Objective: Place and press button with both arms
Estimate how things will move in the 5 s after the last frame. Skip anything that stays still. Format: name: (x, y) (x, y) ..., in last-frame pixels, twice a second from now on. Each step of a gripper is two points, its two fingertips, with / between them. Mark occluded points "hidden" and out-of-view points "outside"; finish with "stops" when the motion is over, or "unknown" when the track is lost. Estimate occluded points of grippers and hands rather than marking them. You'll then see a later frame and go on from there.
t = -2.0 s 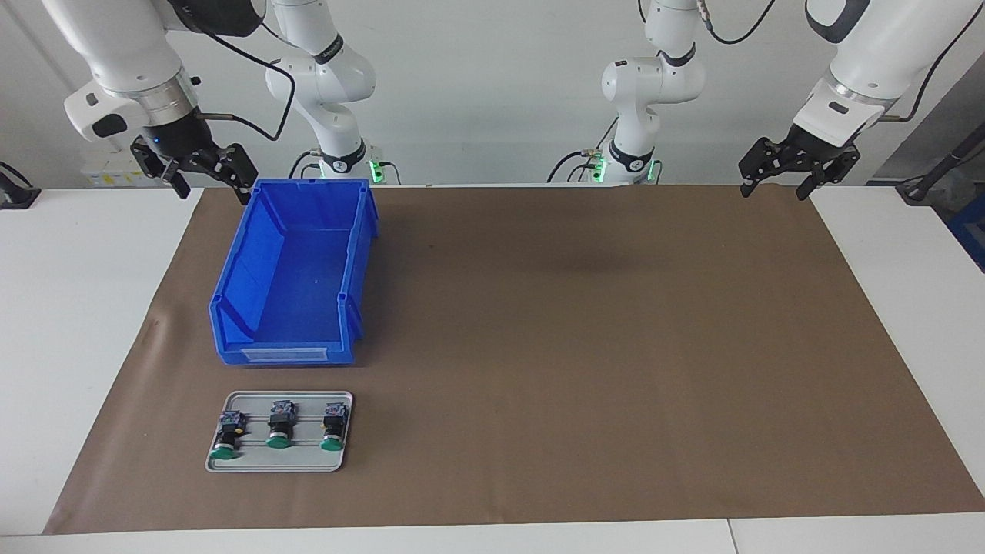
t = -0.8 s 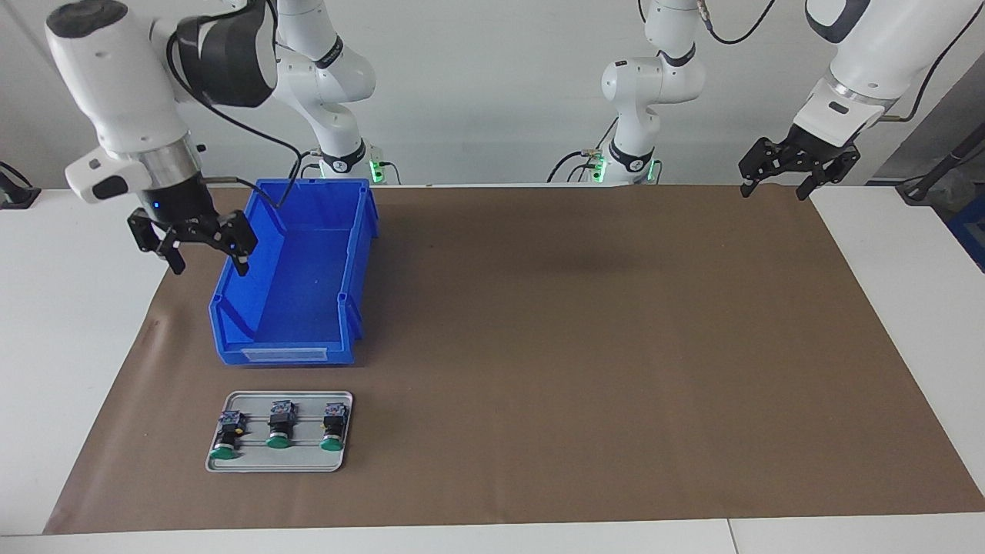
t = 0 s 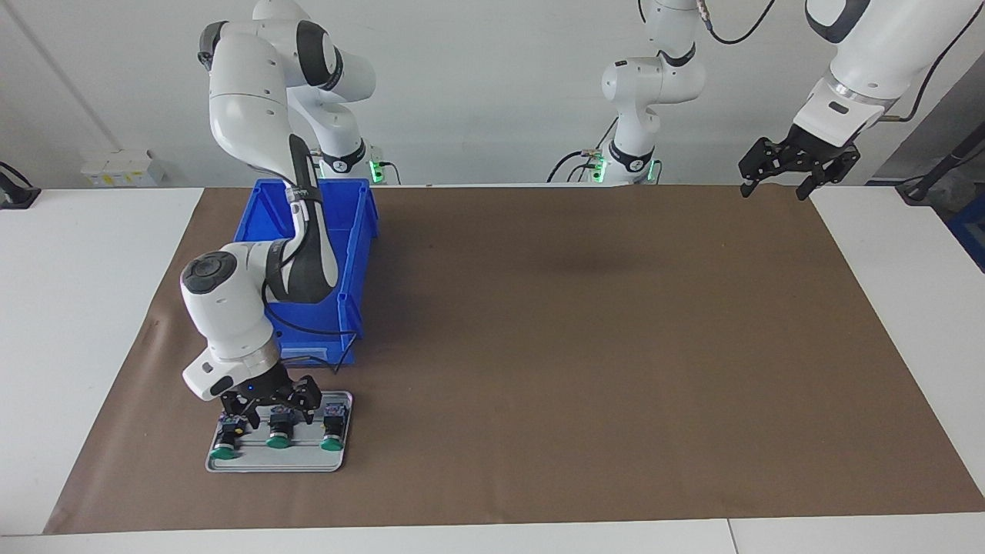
green push button: (282, 423) (281, 423) (284, 418) (329, 384) (374, 350) (475, 322) (555, 305) (568, 306) (576, 306) stops
robot's left gripper: (748, 192)/(801, 194) (748, 192)/(801, 194) (748, 192)/(801, 194) (748, 192)/(801, 194) (748, 192)/(801, 194) (748, 192)/(801, 194) (748, 192)/(801, 194) (748, 192)/(801, 194) (748, 192)/(801, 194) (740, 195)/(793, 198) (705, 205)/(758, 223)
robot's right gripper: (258, 425)/(307, 421) (255, 426)/(303, 422) (267, 428)/(289, 426) (256, 420)/(279, 423) (348, 347)/(359, 362) (502, 296)/(505, 312) (570, 302)/(572, 317) (575, 302)/(577, 315) (578, 299)/(582, 312) (576, 290)/(588, 315) (519, 292)/(545, 315)

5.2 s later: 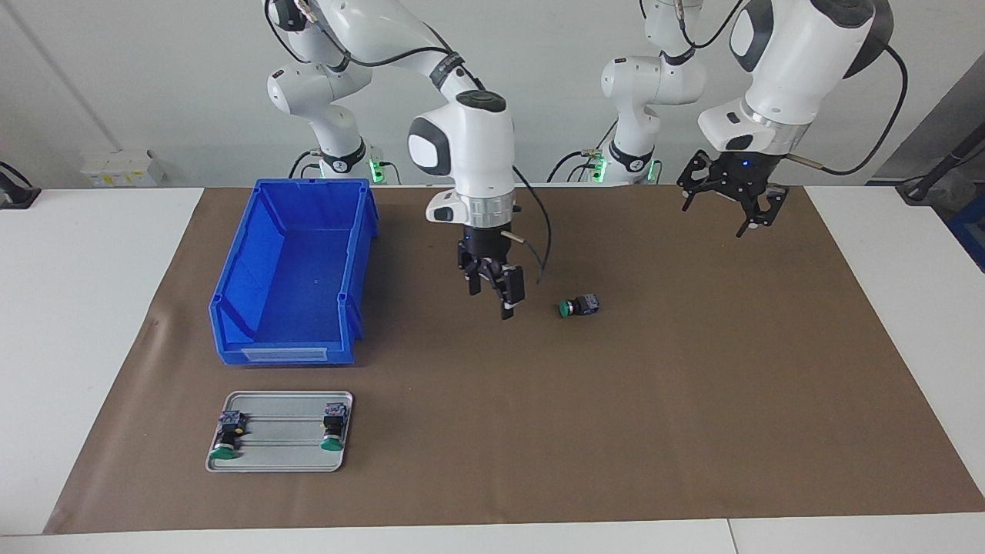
green push button: (579, 306) (579, 306) (579, 306) (579, 306) (579, 307) (579, 308) (579, 308) (579, 308) (583, 308) (634, 305) (638, 298)
robot's left gripper: (690, 209)/(740, 232) (657, 223)/(687, 256) (610, 249)/(629, 282) (580, 274)/(597, 306) (571, 293)/(589, 326) (557, 299)/(574, 330) (554, 297)/(569, 326) (559, 306)/(566, 321) (561, 308)/(568, 323) (613, 303)/(623, 320) (628, 295)/(638, 311)
robot's right gripper: (475, 295)/(505, 317) (327, 295)/(372, 311) (225, 232)/(278, 243) (171, 173)/(229, 181) (182, 181)/(239, 189) (189, 182)/(245, 188) (199, 196)/(254, 202) stops

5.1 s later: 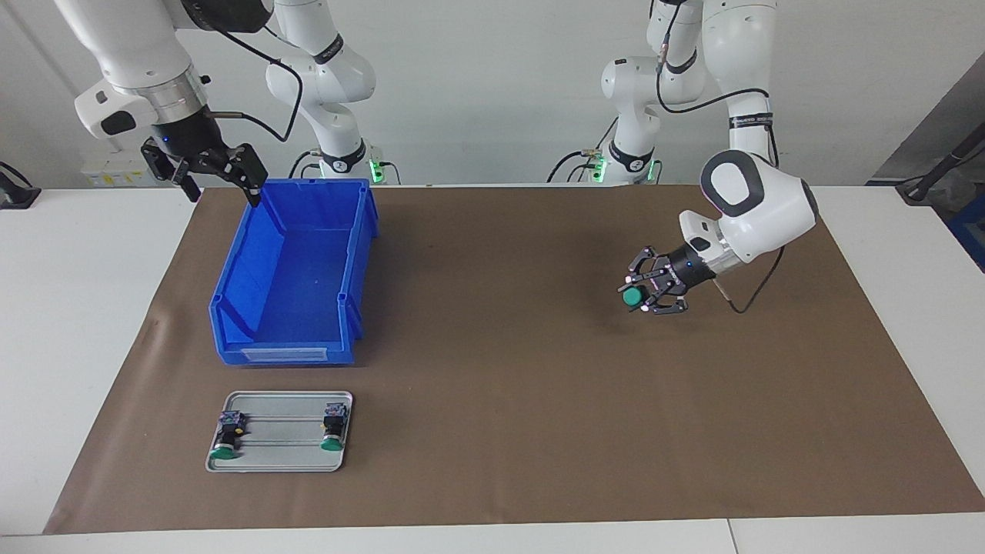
green push button: (637, 297) (620, 293) (602, 289) (589, 286) (593, 285) (597, 285) (599, 283) stops
robot's left gripper: (622, 293)/(632, 310) (592, 287)/(602, 304) (580, 280)/(591, 295) (581, 274)/(590, 290) (583, 264)/(593, 279) (592, 265)/(608, 288) (595, 266)/(613, 290) (623, 264)/(639, 290) (644, 264)/(658, 291) (679, 249)/(692, 274) (692, 246)/(692, 246)

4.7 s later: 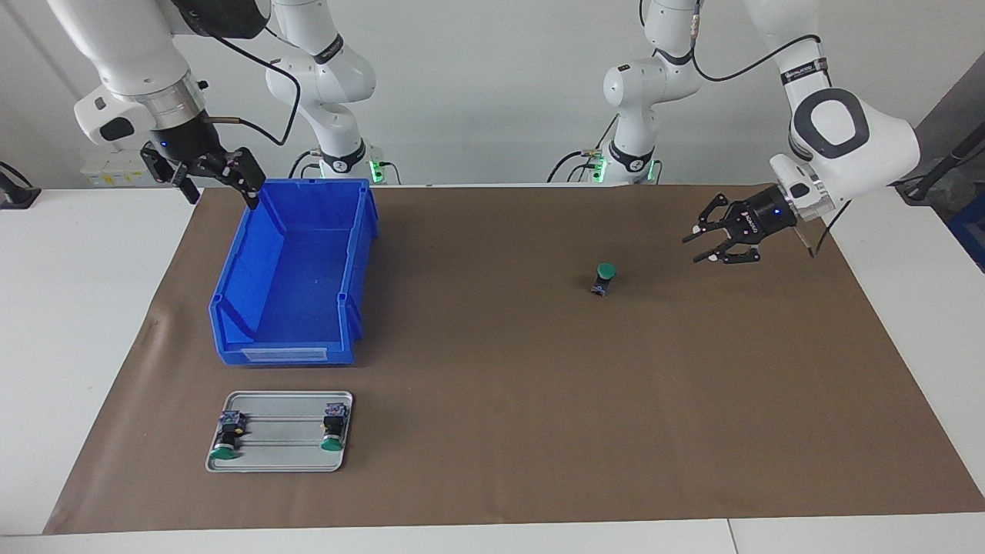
robot's left gripper: (686, 241)/(697, 260) (688, 243)/(689, 243) (660, 241)/(660, 241) (624, 254)/(624, 254) (613, 271)/(613, 271) (612, 274)/(612, 274) (614, 269)/(614, 269) (648, 262)/(674, 264) (725, 228)/(777, 232) (753, 196)/(809, 200) (740, 191)/(793, 196)
robot's right gripper: (197, 199)/(253, 205) (197, 199)/(253, 205) (197, 199)/(253, 205) (198, 199)/(253, 205) (199, 199)/(254, 204) (199, 199)/(254, 204) (199, 199)/(254, 204) (204, 200)/(259, 205) (321, 230)/(374, 234) (507, 275)/(550, 285) (580, 280)/(621, 290)

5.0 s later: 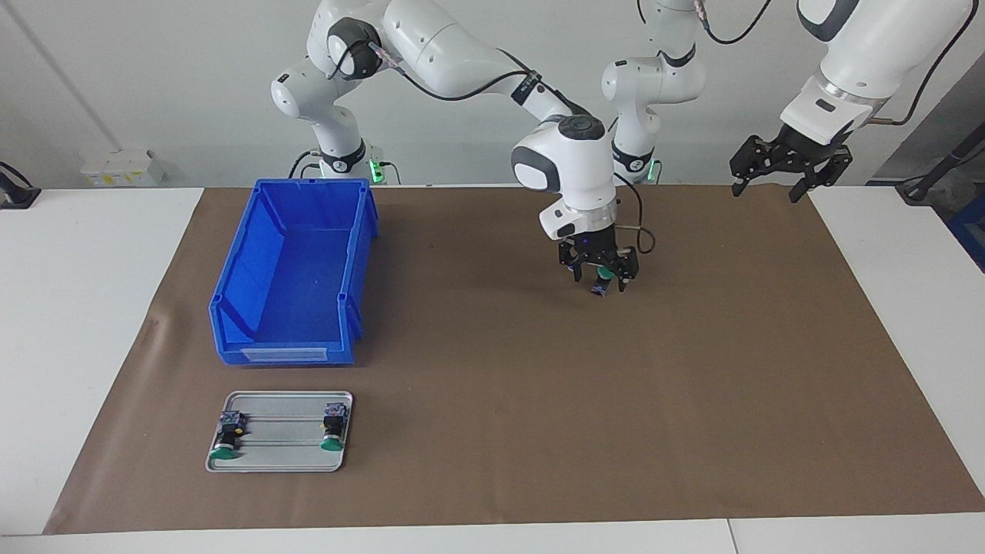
green push button: (603, 279) (603, 279) (603, 279) (603, 279) (602, 279) (602, 283) (524, 279) (402, 267) (291, 260) (294, 287) (298, 308)
robot's right gripper: (581, 280)/(622, 289) (591, 272)/(631, 279) (586, 277)/(625, 284) (592, 279)/(622, 284) (591, 280)/(619, 285) (598, 285)/(612, 287) (582, 293)/(597, 296) (459, 275)/(477, 278) (281, 262)/(299, 261) (287, 292)/(303, 291) (295, 311)/(309, 311)

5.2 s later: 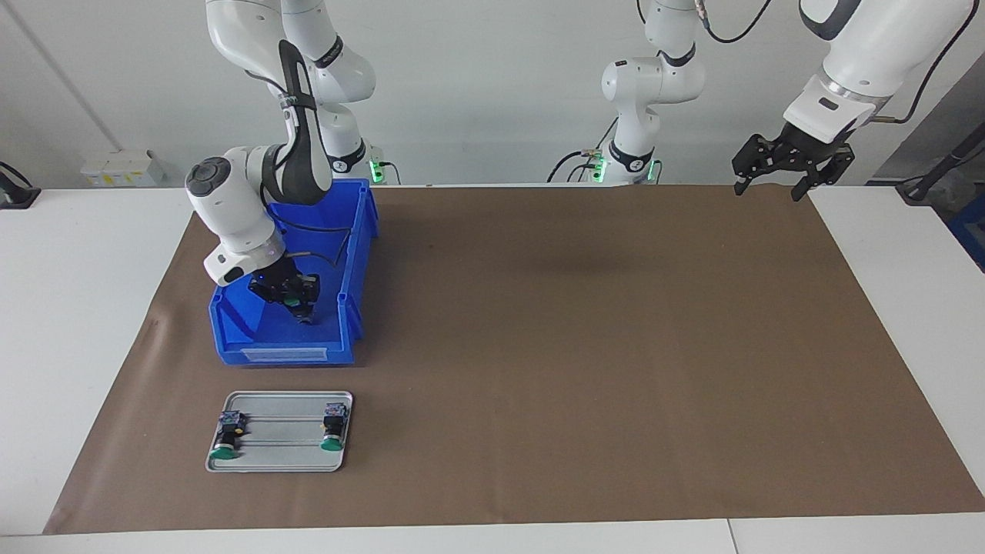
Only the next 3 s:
robot's right gripper: (296, 311)/(310, 310) (288, 309)/(325, 307) (258, 286)/(304, 285) (196, 213)/(251, 216) (180, 212)/(235, 218) (184, 198)/(241, 204) (200, 202)/(259, 207)

